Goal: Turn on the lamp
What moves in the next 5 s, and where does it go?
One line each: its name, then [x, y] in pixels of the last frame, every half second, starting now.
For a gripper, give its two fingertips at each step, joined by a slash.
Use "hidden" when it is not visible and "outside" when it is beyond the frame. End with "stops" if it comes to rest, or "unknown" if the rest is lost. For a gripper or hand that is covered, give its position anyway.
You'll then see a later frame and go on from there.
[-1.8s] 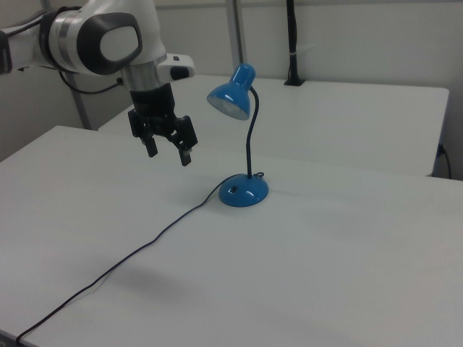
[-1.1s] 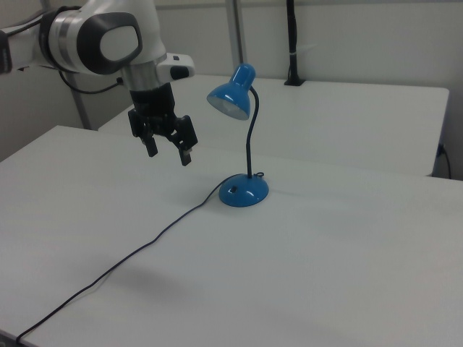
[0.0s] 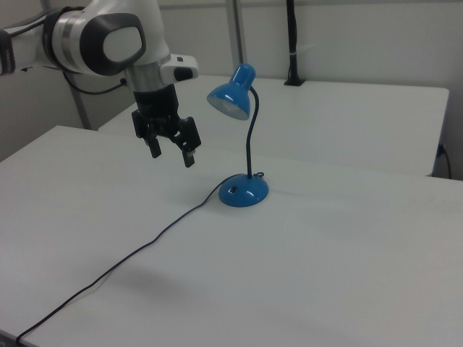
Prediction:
gripper: [190, 165]/[159, 157] [191, 163]/[161, 156] [187, 167]/[168, 162] [192, 161]/[192, 161] [206, 167]/[206, 167] [219, 166]/[218, 166] [225, 170]/[225, 170] [229, 175]/[228, 175] [229, 177]/[229, 177] [229, 180]/[228, 180] [232, 185]/[231, 185]

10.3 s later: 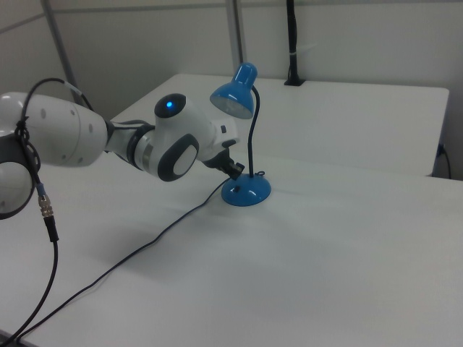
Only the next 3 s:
gripper: [236, 177]/[236, 177] [234, 184]/[233, 184] [235, 188]/[235, 187] [238, 188]/[238, 187] [239, 187]/[239, 187] [240, 184]/[240, 184] [239, 173]/[238, 173]

